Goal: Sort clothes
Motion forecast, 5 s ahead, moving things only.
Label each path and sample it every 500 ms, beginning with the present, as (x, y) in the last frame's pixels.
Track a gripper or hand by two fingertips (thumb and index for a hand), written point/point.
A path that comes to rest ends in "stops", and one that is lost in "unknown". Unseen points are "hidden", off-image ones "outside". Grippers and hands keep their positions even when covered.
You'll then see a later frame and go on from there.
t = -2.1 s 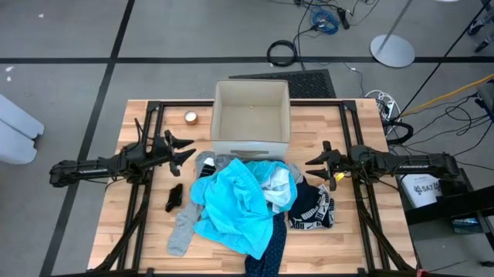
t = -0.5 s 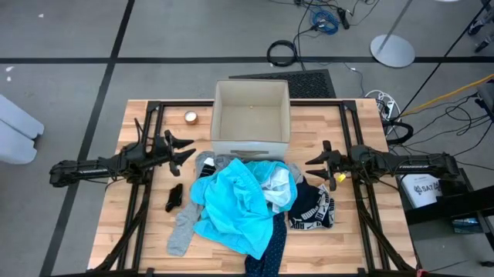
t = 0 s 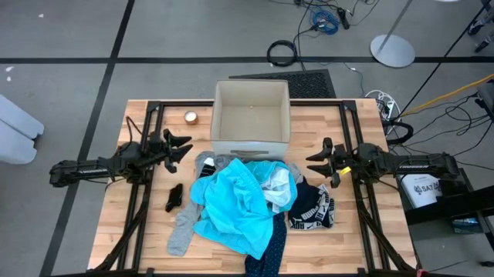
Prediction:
robot's left gripper: (192, 138)/(193, 146) (186, 133)/(187, 142) (192, 125)/(192, 136) (216, 132)/(217, 144) (221, 142)/(222, 154) (227, 150)/(229, 163) (234, 157)/(234, 169) (240, 181)/(238, 193) (244, 182)/(244, 193) (245, 186)/(244, 197) (248, 188)/(247, 200)
robot's right gripper: (307, 166)/(306, 159) (314, 151)/(314, 144) (324, 145)/(323, 137) (307, 142)/(306, 133) (293, 172)/(289, 163) (278, 181)/(275, 172) (271, 192)/(267, 184) (274, 198)/(271, 190) (281, 200)/(279, 192) (281, 197)/(279, 189) (286, 189)/(287, 181)

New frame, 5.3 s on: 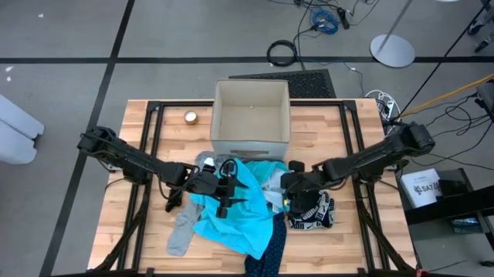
turquoise shorts: (242, 203) (242, 204) (242, 204) (242, 205) (242, 205) (242, 204) (246, 183) (244, 164) (249, 213) (249, 218) (249, 223)
robot's left gripper: (248, 188)/(247, 200) (247, 188)/(246, 200) (247, 191)/(245, 202) (243, 180)/(243, 191) (241, 181)/(239, 191) (245, 186)/(245, 186) (229, 157)/(229, 157) (220, 156)/(220, 156) (232, 218)/(232, 218) (244, 233)/(243, 235) (238, 220)/(235, 232)
robot's right gripper: (281, 194)/(281, 187) (273, 190)/(273, 190) (276, 188)/(276, 188) (276, 186)/(276, 186) (273, 190)/(273, 190) (270, 185)/(270, 185) (269, 157)/(269, 157) (258, 166)/(258, 166) (267, 224)/(267, 224) (271, 241)/(271, 241) (270, 238)/(270, 238)

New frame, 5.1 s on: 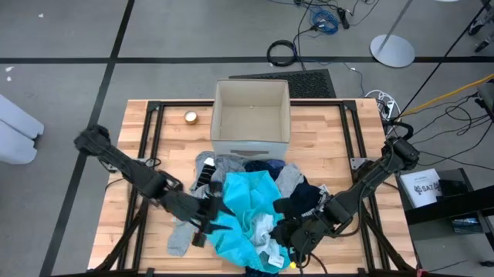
turquoise shorts: (249, 224) (245, 218) (244, 216) (243, 217) (243, 216) (239, 217) (247, 203) (246, 173) (243, 140) (240, 107) (243, 112)
robot's left gripper: (235, 214)/(232, 227) (221, 180)/(220, 194) (218, 176)/(218, 189) (218, 176)/(218, 189) (218, 176)/(218, 189) (216, 173)/(216, 186) (215, 165)/(216, 176) (214, 162)/(216, 173) (217, 158)/(221, 168) (227, 167)/(229, 177) (229, 171)/(230, 182)
robot's right gripper: (267, 235)/(267, 235) (240, 201)/(240, 201) (235, 191)/(235, 186) (237, 190)/(234, 177) (239, 191)/(237, 184) (237, 186)/(237, 186) (257, 176)/(257, 176) (271, 130)/(271, 130) (278, 83)/(278, 83) (261, 78)/(261, 78) (249, 90)/(249, 90)

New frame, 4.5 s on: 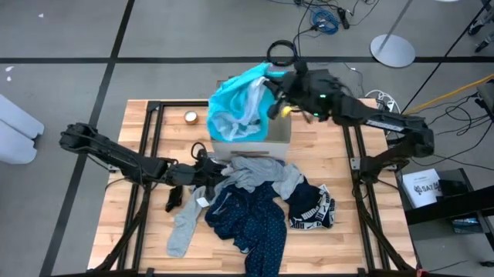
turquoise shorts: (240, 107) (243, 112) (245, 117) (251, 121) (255, 121) stops
human hand: outside outside (297, 275)/(308, 272) (308, 275)/(319, 273) (309, 270)/(323, 265) outside outside outside outside outside outside
robot's left gripper: (227, 167)/(229, 177) (229, 171)/(230, 182) (214, 151)/(215, 164) (210, 138)/(213, 150) (212, 140)/(215, 152) (213, 143)/(216, 155) (212, 139)/(216, 151) (217, 151)/(218, 163) (219, 169)/(218, 181) (226, 183)/(226, 195) (219, 193)/(219, 204)
robot's right gripper: (261, 78)/(261, 78) (249, 90)/(249, 90) (257, 107)/(257, 107) (276, 122)/(276, 121) (274, 107)/(274, 107) (274, 108)/(273, 101) (261, 97)/(262, 82) (249, 163)/(246, 146) (261, 215)/(259, 199) (251, 213)/(251, 197) (251, 212)/(251, 197)

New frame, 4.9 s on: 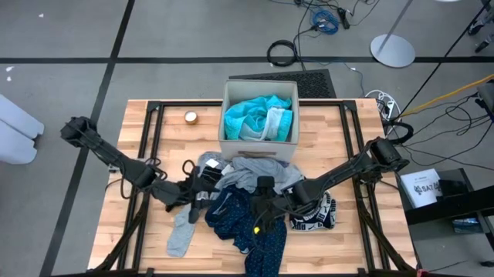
navy dotted garment: (252, 225) (252, 225) (252, 225) (252, 225) (253, 224) (264, 225) (271, 227) stops
robot's right gripper: (251, 213)/(250, 197) (253, 207)/(253, 194) (256, 200)/(257, 190) (255, 196)/(255, 196) (265, 195)/(265, 195) (312, 214)/(312, 213) (321, 223)/(320, 218) (286, 221)/(285, 211) (275, 205)/(274, 196) (275, 204)/(275, 198) (269, 196)/(269, 196)

